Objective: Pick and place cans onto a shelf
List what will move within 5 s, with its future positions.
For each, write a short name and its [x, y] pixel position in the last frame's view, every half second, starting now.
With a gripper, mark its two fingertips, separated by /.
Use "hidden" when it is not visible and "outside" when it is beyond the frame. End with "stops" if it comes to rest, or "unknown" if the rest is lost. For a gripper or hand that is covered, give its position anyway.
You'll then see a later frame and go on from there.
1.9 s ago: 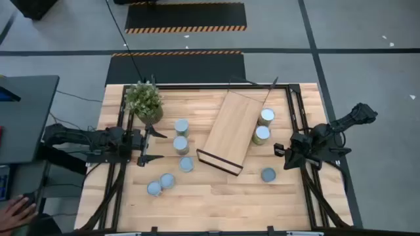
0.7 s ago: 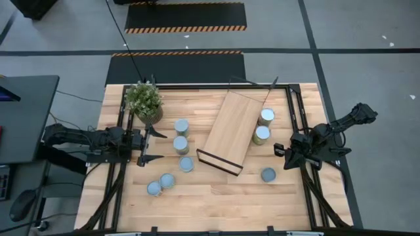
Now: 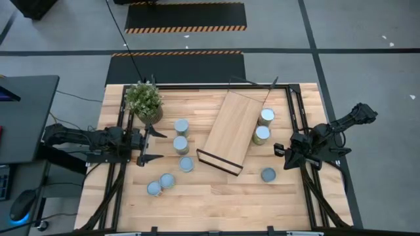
robot's left gripper: [167, 137]/[163, 155] [166, 136]/[159, 150] [165, 134]/[159, 147] [165, 130]/[161, 147] [164, 127]/[161, 143] [171, 123]/[171, 141] [174, 125]/[175, 142] [174, 127]/[175, 143] [171, 122]/[176, 138] [176, 120]/[181, 132] [177, 115]/[183, 129]
robot's right gripper: [285, 169]/[284, 168] [285, 168]/[284, 168] [279, 161]/[278, 161] [269, 120]/[269, 119] [271, 116]/[271, 116] [271, 118]/[271, 118] [263, 113]/[263, 112] [252, 124]/[252, 123] [245, 129]/[246, 127] [245, 131]/[248, 121] [243, 131]/[246, 117]

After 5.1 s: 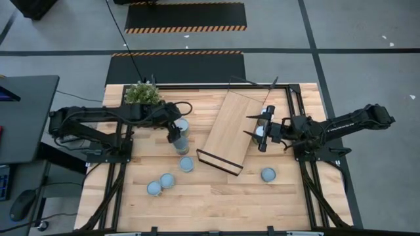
can with yellow and teal label: [182, 128] [182, 128] [182, 128] [184, 128] [186, 128] [187, 125] [190, 119] [202, 111] [222, 106] [225, 117] [227, 116]
robot's left gripper: [176, 115]/[182, 129] [164, 116]/[170, 130] [169, 117]/[173, 130] [173, 121]/[176, 133] [180, 120]/[185, 132] [184, 119]/[190, 131] [185, 118]/[191, 127] [201, 97]/[207, 107] [225, 95]/[225, 107] [226, 110]/[223, 122] [229, 106]/[227, 122]

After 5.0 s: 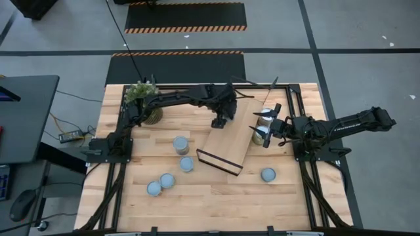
can with yellow and teal label: [227, 116] [229, 114] [231, 110] [232, 106] [234, 102] stops
robot's left gripper: [229, 106]/[227, 122] [230, 105]/[227, 120] [225, 99]/[223, 115] [235, 100]/[231, 115] [233, 89]/[232, 105] [234, 93]/[233, 110] [229, 101]/[230, 118] [214, 112]/[218, 130] [198, 114]/[203, 133] [187, 117]/[192, 135] [185, 121]/[190, 139]
robot's right gripper: [249, 125]/[253, 113] [249, 126]/[253, 113] [249, 126]/[253, 114] [249, 126]/[253, 113] [249, 126]/[253, 114] [250, 124]/[254, 113] [250, 125]/[255, 113] [249, 125]/[254, 113] [247, 134]/[253, 120] [265, 146]/[273, 133] [266, 150]/[274, 139]

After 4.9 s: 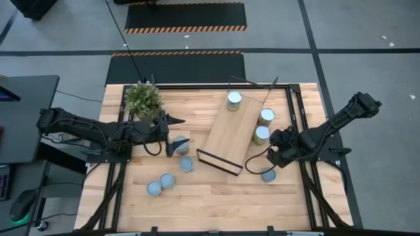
can with green label: [261, 135] [261, 135] [259, 136] [258, 137] [257, 137] [257, 135] [253, 125] [251, 114] [251, 108] stops
robot's right gripper: [267, 149]/[276, 138] [262, 147]/[271, 136] [257, 143]/[266, 133] [256, 143]/[262, 132] [256, 143]/[261, 131] [256, 142]/[261, 130] [252, 130]/[259, 118] [248, 116]/[255, 105] [247, 113]/[254, 102] [248, 111]/[255, 99] [249, 108]/[255, 95]

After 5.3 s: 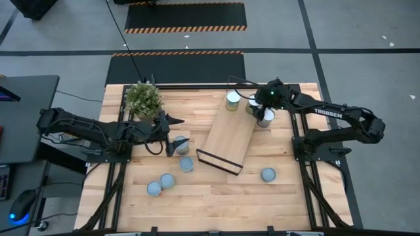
robot's right gripper: [249, 107]/[255, 94] [240, 107]/[246, 92] [225, 105]/[230, 90] [222, 104]/[225, 90] [229, 100]/[233, 87] [232, 100]/[237, 88] [232, 98]/[238, 87] [244, 108]/[251, 95] [260, 111]/[267, 99] [260, 105]/[267, 93] [263, 118]/[271, 107]

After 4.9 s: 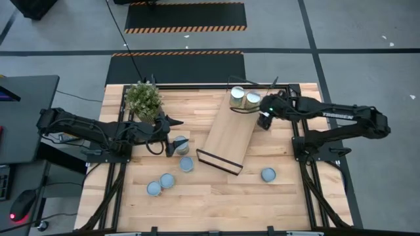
can with pale label: [266, 117] [266, 117] [266, 117] [266, 117] [266, 117] [267, 118] [264, 117] [250, 118] [247, 119] stops
robot's right gripper: [260, 115]/[267, 103] [265, 126]/[273, 113] [269, 123]/[277, 110] [270, 124]/[275, 109] [265, 125]/[268, 111] [266, 127]/[268, 115] [263, 123]/[268, 111] [246, 128]/[250, 115] [244, 128]/[249, 115] [241, 122]/[247, 108] [235, 119]/[238, 103]

